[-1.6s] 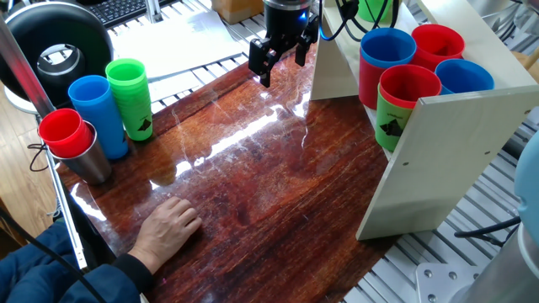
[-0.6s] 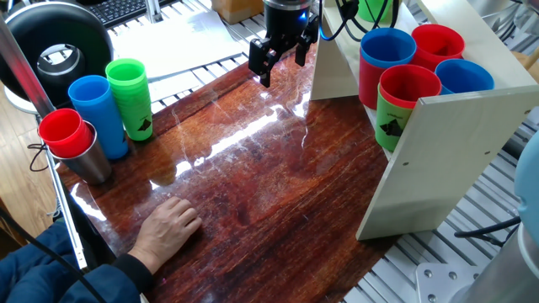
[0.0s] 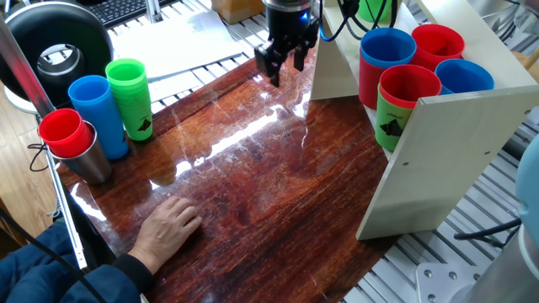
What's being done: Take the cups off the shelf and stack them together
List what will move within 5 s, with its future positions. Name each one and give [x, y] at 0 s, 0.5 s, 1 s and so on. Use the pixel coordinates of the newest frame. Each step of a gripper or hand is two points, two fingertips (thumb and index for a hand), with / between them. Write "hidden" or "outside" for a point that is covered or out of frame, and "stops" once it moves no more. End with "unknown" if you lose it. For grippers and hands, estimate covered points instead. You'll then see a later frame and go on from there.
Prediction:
gripper: [287, 80]/[288, 80] [293, 78]/[294, 77] [308, 65]/[308, 65] [314, 59]/[315, 59] [316, 60]/[316, 60] [298, 66]/[299, 65] [299, 72]/[299, 71] [323, 55]/[323, 55] [326, 45]/[326, 44] [307, 52]/[307, 52] [304, 52]/[304, 51]

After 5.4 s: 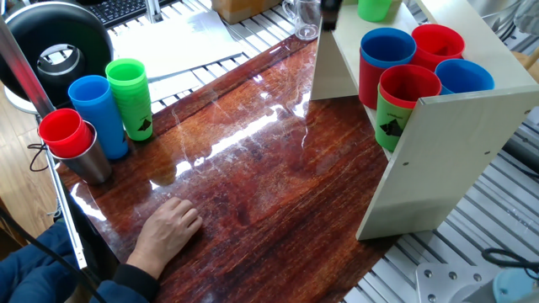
gripper: [325, 34]/[325, 34] [357, 18]/[361, 4] [373, 20]/[383, 3] [379, 24]/[397, 5] [387, 31]/[406, 13] [391, 34]/[411, 17] [393, 39]/[413, 23] [393, 44]/[413, 29] [392, 49]/[412, 33] [398, 42]/[418, 27] [401, 43]/[423, 30]

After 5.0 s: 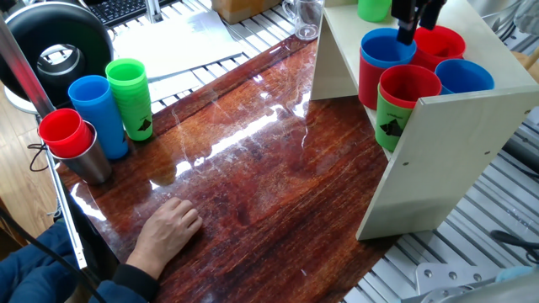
red cup with blue cup nested inside: [386, 67] [386, 67] [385, 67] [387, 64] [374, 51] [338, 35] [293, 61] [276, 95] [280, 117] [277, 123] [264, 143]
red cup: [434, 56] [433, 55] [429, 51] [420, 45] [406, 35] [365, 19] [310, 36] [286, 67] [288, 86] [285, 92] [268, 114]
gripper: [401, 43]/[423, 30] [398, 49]/[419, 37] [395, 52]/[407, 44] [396, 48]/[397, 47] [390, 36]/[391, 36] [347, 14]/[347, 14] [299, 38]/[300, 38] [272, 82]/[272, 81] [284, 99]/[284, 99] [281, 101]/[281, 101] [265, 120]/[265, 120]

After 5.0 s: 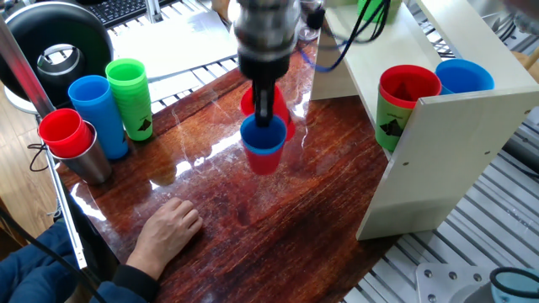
red cup with blue cup nested inside: [264, 143] [254, 167] [256, 175] [255, 177] [253, 174] [245, 189] [247, 199] stops
red cup: [268, 114] [259, 140] [259, 147] [258, 148] [256, 146] [248, 158] [249, 169] stops
hand: [161, 209]/[177, 199] [161, 209]/[177, 199] [161, 209]/[177, 199] [161, 209]/[177, 199] [161, 209]/[178, 199] [158, 183]/[175, 173] [208, 163]/[234, 157] [214, 167]/[236, 162] [215, 166]/[235, 162] [213, 164]/[235, 157] [151, 193]/[163, 184]
gripper: [263, 126]/[263, 125] [255, 150]/[255, 149] [255, 161]/[255, 160] [255, 161]/[255, 160] [252, 159]/[252, 158] [244, 172]/[244, 172] [246, 183]/[246, 183] [249, 189]/[249, 187] [249, 189]/[249, 180] [248, 191]/[246, 176] [249, 185]/[246, 168]

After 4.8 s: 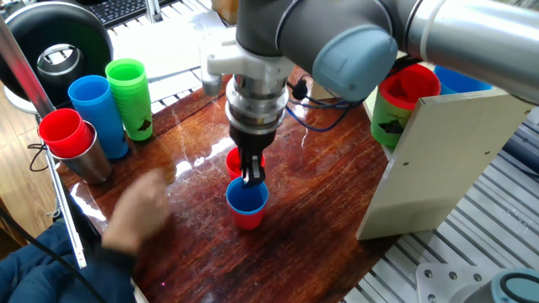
hand: [150, 181]/[162, 172] [152, 210]/[165, 203] [160, 229]/[176, 221] [169, 246]/[188, 236] [173, 255]/[191, 245] [169, 253]/[185, 244] stops
gripper: [248, 189]/[245, 172] [254, 178]/[251, 161] [269, 162]/[270, 146] [293, 140]/[296, 125] [311, 128]/[311, 127] [295, 120]/[295, 120] [288, 120]/[291, 118] [314, 106]/[331, 90] [349, 89]/[370, 68] [382, 78]/[403, 57] [405, 76]/[427, 55]

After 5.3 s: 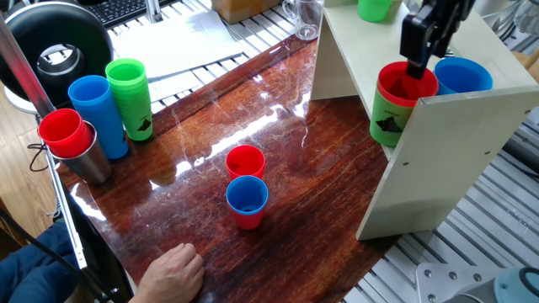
green cup with red cup nested inside: [402, 104] [402, 104] [402, 104] [402, 104] [402, 104] [402, 104] [402, 104] [403, 105] [404, 106] [408, 107] [390, 102]
blue cup: [456, 88] [456, 88] [456, 89] [457, 89] [457, 90] [457, 90] [457, 90] [457, 90] [456, 89] [451, 83] [433, 77]
hand: [168, 253]/[184, 244] [168, 253]/[184, 244] [168, 253]/[184, 244] [168, 253]/[184, 244] [168, 253]/[184, 244] [168, 253]/[184, 244] [168, 253]/[184, 244] [168, 253]/[184, 244] [168, 253]/[184, 244] [168, 253]/[184, 244] [157, 252]/[172, 242]
gripper: [412, 77]/[433, 57] [414, 81]/[434, 62] [414, 84]/[434, 65] [417, 84]/[438, 65] [422, 83]/[443, 66] [422, 87]/[443, 71] [424, 89]/[446, 73] [425, 91]/[446, 76] [425, 90]/[435, 83] [424, 87]/[425, 86] [406, 81]/[406, 81]

